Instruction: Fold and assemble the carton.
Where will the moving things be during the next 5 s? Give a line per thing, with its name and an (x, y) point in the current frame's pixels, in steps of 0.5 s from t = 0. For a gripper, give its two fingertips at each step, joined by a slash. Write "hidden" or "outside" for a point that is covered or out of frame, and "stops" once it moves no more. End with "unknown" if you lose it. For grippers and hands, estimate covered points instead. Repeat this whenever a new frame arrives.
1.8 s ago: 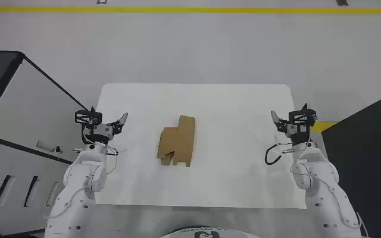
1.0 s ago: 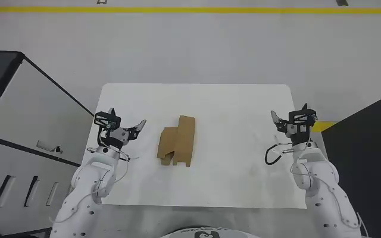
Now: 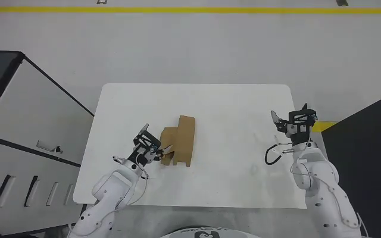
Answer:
robot's left gripper: (144, 123)/(172, 146) (139, 124)/(166, 145) (146, 128)/(164, 149) (154, 131)/(168, 154) (157, 136)/(169, 161) (156, 136)/(168, 160) (159, 136)/(170, 159) (165, 141)/(170, 154) (166, 143)/(170, 154) (165, 141)/(169, 151) (165, 142)/(169, 151)

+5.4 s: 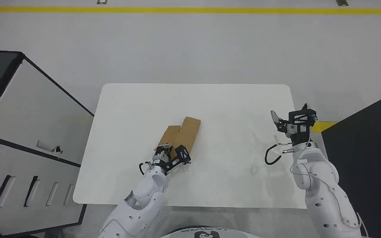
brown cardboard carton: (178, 140) (181, 139) (186, 143) (194, 142) (197, 137) (195, 128) (187, 120) (182, 114) (179, 107) (178, 105) (183, 107)
robot's left gripper: (167, 143)/(167, 144) (167, 140)/(167, 140) (171, 143)/(171, 143) (178, 146)/(178, 146) (183, 146)/(184, 146) (187, 143)/(187, 144) (182, 136)/(182, 136) (179, 128)/(179, 128) (178, 122)/(178, 121) (178, 122)/(178, 121) (190, 127)/(190, 127)

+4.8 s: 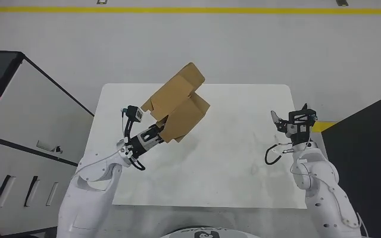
brown cardboard carton: (178, 105) (191, 110) (197, 117) (201, 124) (204, 128) (182, 107) (180, 104) stops
robot's left gripper: (179, 122)/(179, 121) (192, 134)/(192, 134) (196, 138)/(196, 138) (194, 141)/(194, 141) (195, 141)/(195, 141) (181, 129)/(180, 129) (179, 125)/(179, 125) stops
robot's right gripper: (269, 112)/(308, 107) (269, 112)/(308, 107) (269, 112)/(308, 107) (269, 112)/(308, 107) (269, 112)/(308, 107) (269, 112)/(308, 107) (269, 112)/(308, 107) (268, 111)/(306, 104) (262, 115)/(286, 93) stops

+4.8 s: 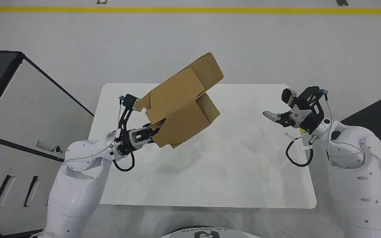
brown cardboard carton: (180, 104) (180, 104) (181, 106) (181, 107) (178, 107) (180, 110) (184, 115) (188, 117) (191, 118) stops
robot's left gripper: (179, 124)/(179, 124) (179, 124)/(179, 124) (180, 124)/(180, 124) (179, 125)/(179, 125) (176, 126)/(176, 125) (180, 128)/(180, 128) (182, 131)/(182, 131) (185, 133)/(185, 133) (188, 133)/(188, 133) (190, 132)/(190, 132) (192, 131)/(192, 131)
robot's right gripper: (262, 115)/(286, 92) (262, 115)/(286, 92) (262, 115)/(286, 92) (262, 115)/(286, 92) (257, 127)/(268, 101) (250, 135)/(252, 111) (245, 137)/(238, 124) (243, 131)/(232, 125) (242, 124)/(228, 121) (227, 117)/(217, 116) (219, 117)/(212, 115)

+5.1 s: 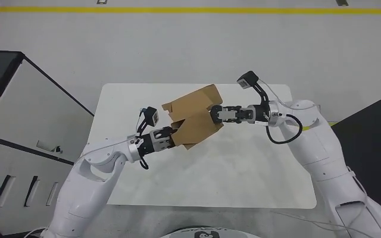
brown cardboard carton: (194, 117) (194, 116) (195, 118) (196, 119) (196, 117) (202, 113) (207, 109) (209, 107) (212, 101) stops
robot's left gripper: (192, 131)/(192, 130) (192, 130)/(192, 130) (192, 133)/(192, 133) (192, 134)/(192, 134) (192, 134)/(192, 133) (182, 138)/(180, 116) (176, 135)/(171, 112) (173, 136)/(168, 111) (172, 136)/(166, 108) (170, 122)/(170, 111) (168, 108)/(168, 108)
robot's right gripper: (218, 117)/(212, 116) (213, 119)/(208, 119) (213, 126)/(209, 124) (208, 128)/(207, 127) (207, 126)/(207, 126) (213, 116)/(213, 116) (220, 110)/(220, 110) (221, 104)/(221, 105) stops

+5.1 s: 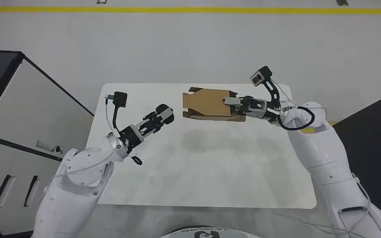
brown cardboard carton: (212, 104) (211, 107) (210, 110) (208, 113) (206, 113) (205, 111) (203, 110) (201, 110) (205, 109) (206, 111) (205, 113)
robot's left gripper: (172, 109)/(173, 109) (173, 108)/(173, 108) (177, 110)/(178, 110) (179, 110)/(180, 111) (184, 114)/(185, 114) (190, 120)/(190, 120) (196, 122)/(196, 122) (197, 121)/(197, 122) (187, 116)/(187, 116) (186, 117)/(186, 118) (181, 115)/(181, 115)
robot's right gripper: (222, 103)/(222, 103) (220, 104)/(220, 104) (218, 108)/(217, 108) (215, 110)/(215, 110) (213, 110)/(213, 111) (212, 106)/(212, 106) (210, 105)/(210, 106) (209, 107)/(209, 107) (214, 106)/(214, 107) (216, 107)/(216, 107) (214, 112)/(214, 113)

